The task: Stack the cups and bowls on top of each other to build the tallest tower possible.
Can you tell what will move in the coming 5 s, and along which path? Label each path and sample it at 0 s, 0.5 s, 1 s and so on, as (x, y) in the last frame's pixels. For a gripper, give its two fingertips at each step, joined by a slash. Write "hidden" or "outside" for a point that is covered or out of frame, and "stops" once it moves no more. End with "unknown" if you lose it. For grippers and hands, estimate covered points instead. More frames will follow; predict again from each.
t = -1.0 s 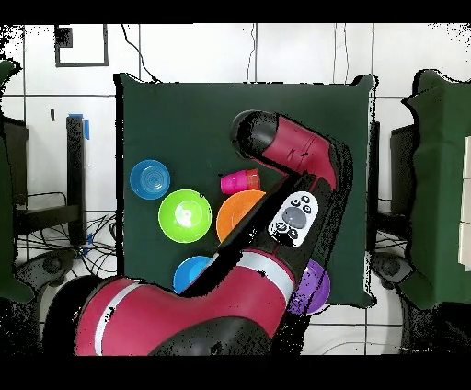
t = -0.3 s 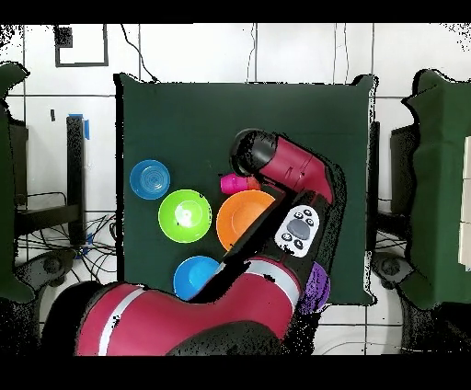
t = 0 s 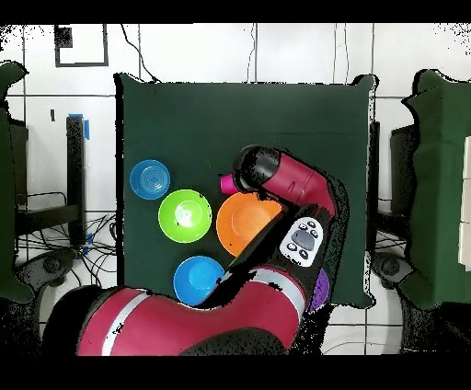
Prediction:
large orange bowl: (251, 225) (251, 225) (255, 218) (255, 216) (253, 220) stops
gripper: (270, 185)/(270, 185) (280, 207)/(280, 207) (287, 211)/(287, 211) (286, 214)/(286, 214) (284, 210)/(284, 210) (287, 204)/(287, 204) (291, 203)/(291, 203) (289, 202)/(289, 202) (294, 194)/(294, 194) (290, 194)/(290, 194) (286, 194)/(286, 194)

